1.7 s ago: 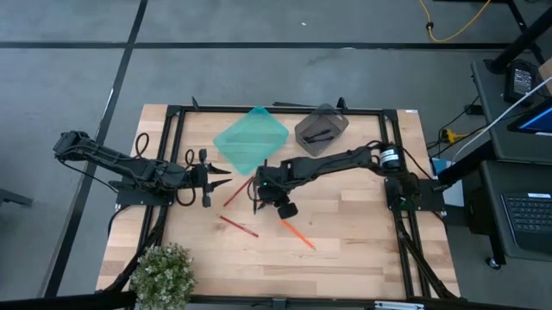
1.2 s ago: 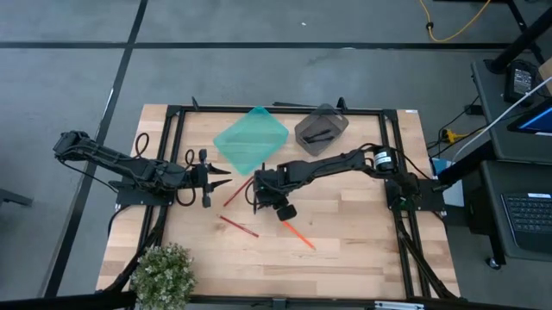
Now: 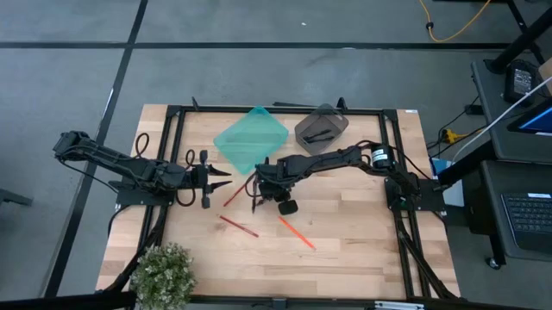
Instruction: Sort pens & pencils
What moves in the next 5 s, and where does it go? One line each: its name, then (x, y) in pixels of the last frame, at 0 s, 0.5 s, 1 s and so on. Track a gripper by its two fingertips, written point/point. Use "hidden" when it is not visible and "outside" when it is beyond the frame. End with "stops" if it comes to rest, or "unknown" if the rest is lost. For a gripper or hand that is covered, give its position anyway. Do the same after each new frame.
black pen: (271, 199) (272, 197) (272, 195) (273, 192) (274, 188) (282, 181) (295, 174) (309, 166) (319, 153) (328, 139) (330, 131)
robot's right gripper: (279, 202)/(278, 199) (279, 201)/(279, 200) (280, 198)/(280, 197) (279, 194)/(278, 192) (282, 187)/(281, 186) (285, 182)/(285, 181) (296, 177)/(295, 175) (308, 168)/(308, 166) (320, 158)/(320, 157) (331, 138)/(332, 137) (333, 132)/(334, 132)

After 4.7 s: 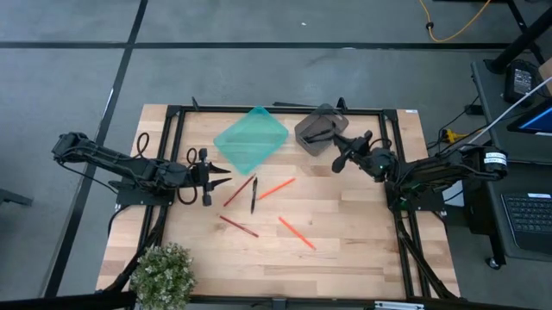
black pen: (331, 133) (330, 130) (328, 127) (326, 125) (323, 127) hidden hidden hidden hidden (323, 133) (323, 133)
robot's left gripper: (231, 173)/(232, 178) (231, 173)/(232, 178) (231, 173)/(232, 178) (231, 173)/(232, 178) (231, 168)/(232, 174) (231, 168)/(232, 173) (231, 168)/(232, 173) (232, 175)/(233, 180) (231, 176)/(232, 182) (240, 179)/(241, 184) (253, 183)/(255, 188)
robot's right gripper: (333, 136)/(334, 135) (333, 127)/(333, 126) (331, 124)/(332, 122) (328, 130)/(328, 128) (320, 132)/(320, 132) (314, 124)/(314, 124) (300, 143)/(300, 142) (303, 160)/(302, 157) (303, 171)/(302, 169) (312, 175)/(312, 175) (313, 179)/(313, 178)

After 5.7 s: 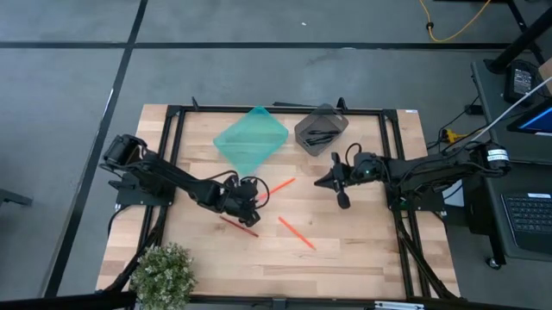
black pen: (254, 195) hidden (254, 195) hidden hidden (254, 195) (254, 195) (258, 194) (277, 195) (282, 189) (286, 185)
robot's left gripper: (254, 196)/(257, 201) (255, 193)/(259, 198) (254, 190)/(259, 193) (250, 196)/(255, 199) (245, 199)/(250, 202) (245, 200)/(246, 200) (250, 198)/(251, 198) (256, 196)/(256, 197) (274, 198)/(274, 198) (284, 191)/(284, 192) (286, 184)/(285, 185)

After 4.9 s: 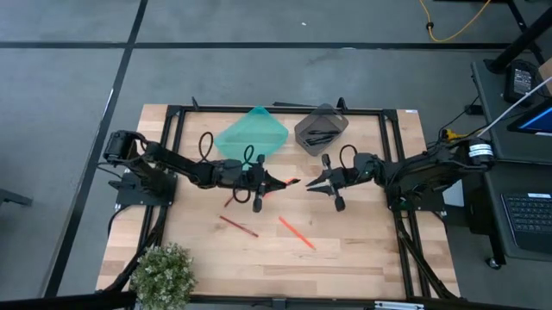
black pen: (286, 185) (285, 183) (285, 183) (285, 183) (285, 181) (292, 171) (307, 158) (319, 142) (326, 132) stops
robot's left gripper: (285, 185)/(285, 186) (286, 183)/(286, 184) (286, 183)/(286, 184) (286, 184)/(286, 185) (287, 177)/(286, 185) (283, 172)/(283, 181) (276, 170)/(276, 179) stops
robot's right gripper: (307, 189)/(306, 186) (293, 186)/(291, 176) (285, 187)/(283, 178) (284, 183)/(284, 181) (284, 182)/(284, 180) (287, 171)/(287, 169) (303, 158)/(303, 156) (318, 142)/(319, 140) (327, 129)/(328, 128) (324, 132)/(324, 130) (321, 130)/(322, 128)

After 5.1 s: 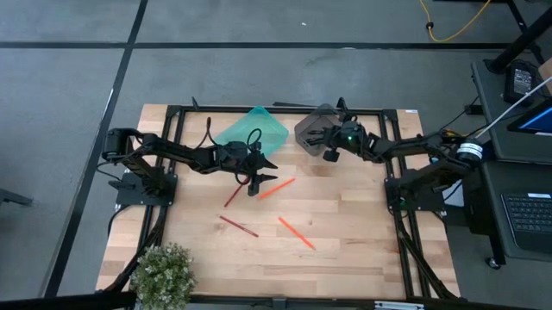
robot's left gripper: (278, 169)/(277, 177) (278, 169)/(277, 177) (278, 169)/(277, 177) (278, 169)/(278, 177) (278, 175)/(278, 184) (278, 178)/(277, 187) (279, 186)/(278, 194) (270, 190)/(269, 199) (252, 197)/(252, 207) (250, 209)/(249, 218) (244, 215)/(242, 224)
robot's right gripper: (322, 130)/(323, 129) (322, 131)/(322, 129) (320, 133)/(323, 126) (324, 121)/(328, 115) (337, 128)/(338, 127) (332, 133)/(332, 133) (319, 155)/(319, 154) (312, 173)/(312, 172) (312, 186)/(312, 185) (311, 196)/(311, 195) (307, 198)/(307, 197)

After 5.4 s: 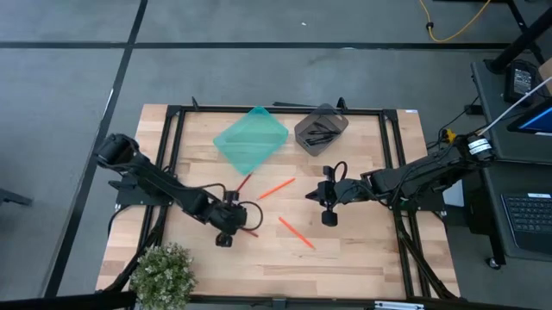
dark red pencil: (238, 226) (238, 226) (238, 226) (238, 226) (238, 226) (238, 225) (238, 223) (242, 220) (246, 211) (244, 199) (241, 192)
robot's left gripper: (242, 218)/(241, 227) (237, 221)/(235, 229) (236, 221)/(234, 229) (235, 223)/(233, 230) (235, 223)/(234, 228) (236, 225)/(235, 227) (236, 226)/(235, 226) (240, 222)/(240, 223) (247, 209)/(247, 210) (246, 198)/(246, 198) (249, 182)/(249, 183)

